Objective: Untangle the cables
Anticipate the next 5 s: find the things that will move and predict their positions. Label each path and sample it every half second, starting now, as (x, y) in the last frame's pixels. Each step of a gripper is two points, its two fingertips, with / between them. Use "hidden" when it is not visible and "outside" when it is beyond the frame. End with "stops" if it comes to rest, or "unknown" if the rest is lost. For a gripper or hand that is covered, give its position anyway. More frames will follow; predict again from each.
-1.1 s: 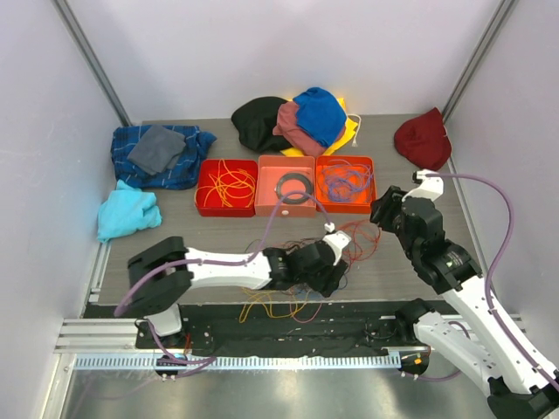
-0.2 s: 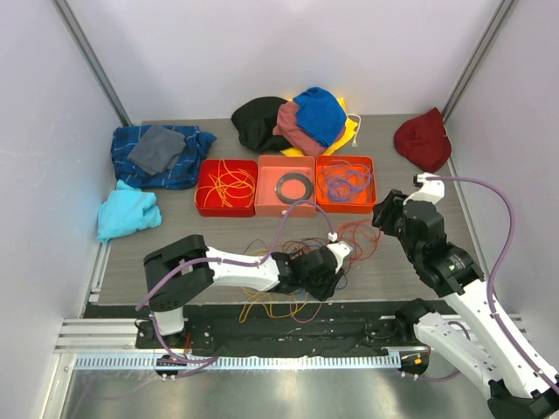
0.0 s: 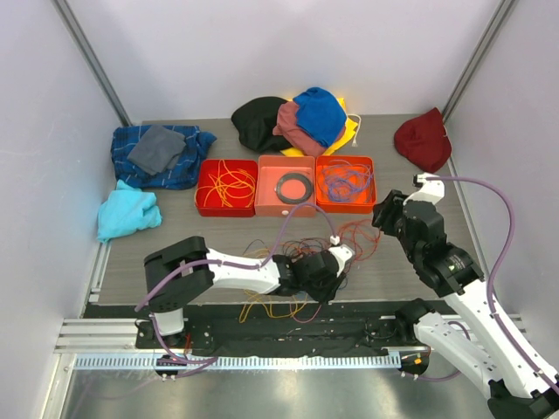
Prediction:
blue cable: (314, 276) (314, 276) (314, 276) (314, 276) (314, 276) (314, 276) (314, 276) (314, 276) (314, 276) (317, 255) (312, 203)
robot's left gripper: (327, 291)/(334, 297) (329, 297)/(333, 301) (326, 295)/(326, 295) (324, 232)/(324, 232) (287, 239)/(311, 255) (269, 238)/(297, 252) (269, 240)/(297, 254) (267, 242)/(295, 255) (267, 242)/(295, 255) (264, 240)/(292, 252) (257, 234)/(288, 245)
robot's right gripper: (375, 207)/(391, 211) (376, 212)/(392, 216) (376, 214)/(392, 218) (366, 214)/(381, 217) (324, 254)/(341, 251) (330, 268)/(342, 267) (329, 275)/(339, 274) (330, 277)/(336, 277) (332, 277)/(333, 277) (328, 226)/(328, 226) (345, 187)/(345, 187)

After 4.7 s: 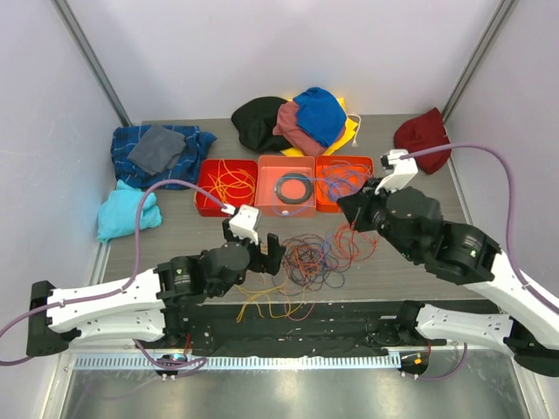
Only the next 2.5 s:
blue cable: (312, 212) (313, 194) (327, 185) (340, 178) (341, 184) (340, 187)
robot's left gripper: (257, 236)/(285, 246) (258, 235)/(288, 246) (235, 236)/(264, 243) (222, 238)/(250, 244) (223, 240)/(250, 246) (224, 242)/(252, 247)
robot's right gripper: (341, 200)/(341, 200) (343, 178)/(343, 178) (353, 156)/(353, 156) (358, 147)/(358, 147) (358, 166)/(358, 166) (345, 173)/(361, 174)

